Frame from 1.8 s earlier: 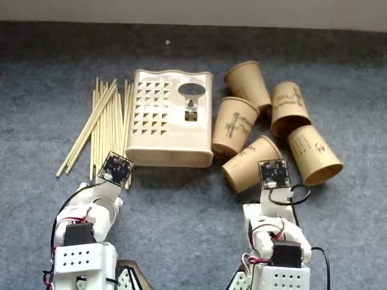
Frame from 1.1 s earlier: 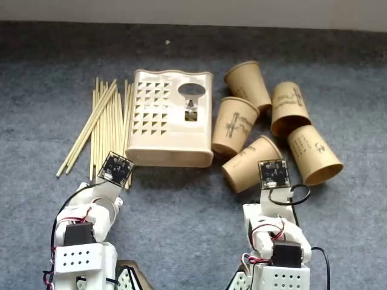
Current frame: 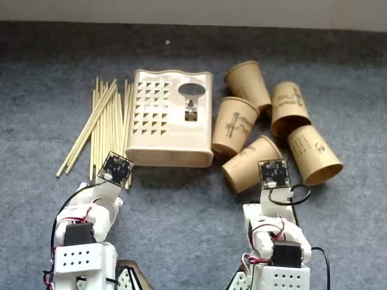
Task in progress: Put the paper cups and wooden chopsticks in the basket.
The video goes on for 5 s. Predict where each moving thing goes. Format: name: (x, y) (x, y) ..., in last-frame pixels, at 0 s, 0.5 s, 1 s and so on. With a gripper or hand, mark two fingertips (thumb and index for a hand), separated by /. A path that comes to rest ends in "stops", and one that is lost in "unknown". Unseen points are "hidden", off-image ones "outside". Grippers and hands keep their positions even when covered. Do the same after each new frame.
left gripper: (97, 196)/(105, 200) (99, 196)/(108, 201) (92, 195)/(101, 198) (84, 190)/(92, 192) (69, 171)/(79, 173) (60, 148)/(76, 151) (81, 134)/(117, 138) (97, 114)/(136, 120) (122, 93)/(157, 98) (138, 82)/(166, 95) (151, 74)/(170, 96)
right gripper: (265, 204)/(274, 203) (265, 204)/(274, 203) (270, 204)/(279, 201) (276, 201)/(285, 198) (289, 186)/(299, 185) (306, 158)/(318, 158) (294, 154)/(309, 154) (287, 170)/(304, 169) (288, 180)/(301, 180) (288, 187)/(299, 187) (287, 193)/(297, 193)

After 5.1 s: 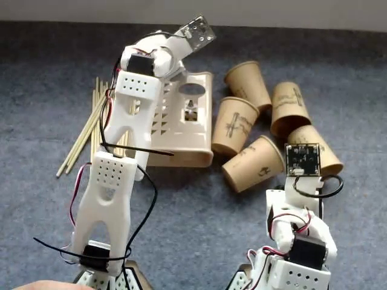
beige plastic basket: (170, 118) (170, 119) (170, 117) (168, 111) (168, 109) (168, 109) (168, 108) (168, 109) (165, 110) (163, 96) (165, 81)
left gripper: (154, 72)/(171, 97) (161, 72)/(175, 103) (166, 78)/(178, 105) (164, 71)/(176, 95) (156, 60)/(169, 83) (161, 64)/(173, 88) (166, 68)/(176, 85) (168, 71)/(176, 86) (165, 75)/(173, 94) (162, 67)/(167, 75) (155, 58)/(160, 66)
hand on the left: (64, 289)/(93, 289) outside outside outside outside outside (76, 289)/(118, 287) (74, 289)/(108, 288) outside (60, 286)/(88, 281) (24, 289)/(54, 289)

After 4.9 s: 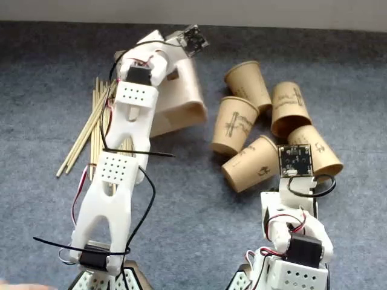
beige plastic basket: (161, 86) (182, 60) (212, 97) (185, 98) (183, 98) (187, 98) stops
brown paper cup: (254, 164) (254, 164) (268, 188) (275, 221) (278, 233) stops
brown paper cup: (235, 126) (235, 126) (250, 132) stops
left gripper: (154, 60)/(159, 68) (158, 50)/(165, 60) (130, 57)/(141, 71) (101, 63)/(114, 70) (81, 79)/(94, 84) (83, 107)/(100, 111) (101, 130)/(124, 133) (110, 143)/(134, 147) stops
right gripper: (282, 196)/(293, 195) (282, 196)/(293, 195) (282, 196)/(293, 195) (282, 196)/(293, 195) (282, 196)/(293, 195) (287, 190)/(297, 190) (302, 181)/(313, 181) (318, 180)/(329, 181) (327, 179)/(339, 183) (322, 173)/(336, 181) (313, 167)/(328, 180)

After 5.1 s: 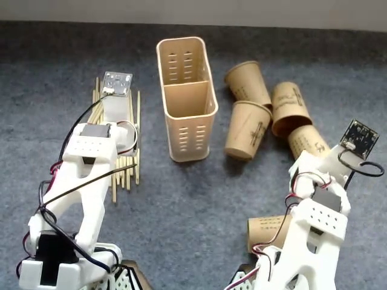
brown paper cup: (315, 156) (320, 152) (326, 157) (321, 111) (278, 65) (222, 47) (196, 83) (201, 85) (204, 81) (253, 104) (291, 127)
right gripper: (311, 166)/(326, 179) (315, 165)/(323, 174) (319, 165)/(326, 171) (312, 121)/(319, 123) (275, 72)/(282, 72) (221, 58)/(228, 57) (198, 93)/(205, 91) (203, 95)/(210, 92) (206, 91)/(213, 88) (255, 113)/(262, 110) (288, 134)/(297, 130)

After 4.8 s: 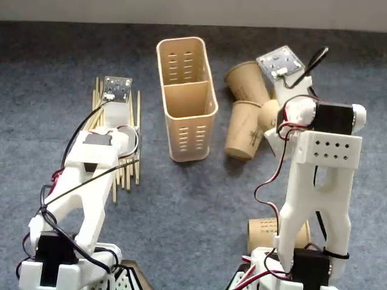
brown paper cup: (289, 121) (293, 135) (296, 149) (300, 163) (307, 181) (306, 179) stops
right gripper: (291, 131)/(298, 128) (284, 140)/(296, 132) (277, 148)/(294, 136) (270, 156)/(292, 140) (327, 168)/(349, 167) (325, 183)/(347, 182) (308, 190)/(329, 188) (303, 188)/(323, 186) (319, 183)/(338, 181) (324, 170)/(341, 176) (324, 165)/(340, 172)

